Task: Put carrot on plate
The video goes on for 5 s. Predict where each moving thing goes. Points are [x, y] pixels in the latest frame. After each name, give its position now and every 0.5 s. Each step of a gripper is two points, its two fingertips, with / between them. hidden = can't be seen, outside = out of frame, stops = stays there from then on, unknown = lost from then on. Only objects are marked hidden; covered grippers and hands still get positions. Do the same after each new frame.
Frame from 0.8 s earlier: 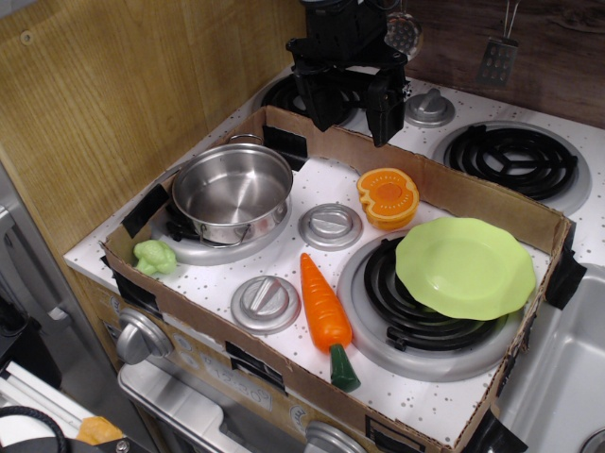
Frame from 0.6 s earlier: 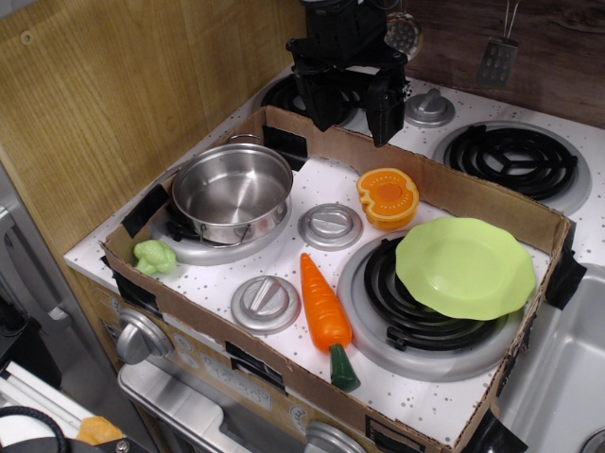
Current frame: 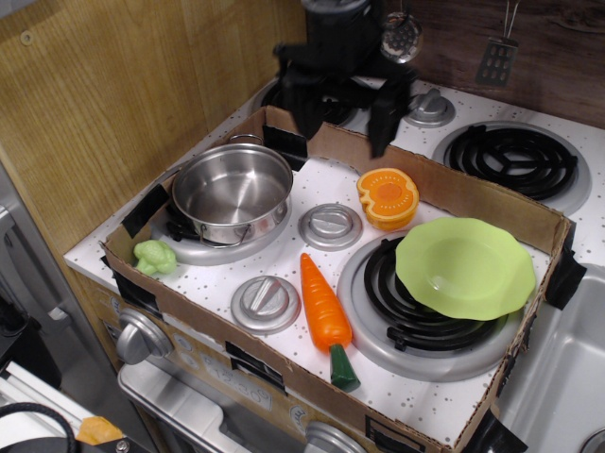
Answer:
orange toy carrot: [327, 321] [327, 321] [327, 321] [327, 321] [327, 321] [327, 321] [321, 302] [369, 247] [424, 217] [455, 241] [459, 277]
black robot gripper: [307, 139]/[377, 157] [310, 167]/[399, 175] [304, 249]/[397, 243] [299, 302]/[387, 287] [296, 331]/[376, 311] [298, 343]/[363, 325] [295, 317]/[349, 307] [342, 260]/[397, 255] [396, 229]/[453, 228] [420, 252]/[485, 252] [417, 284]/[491, 286]

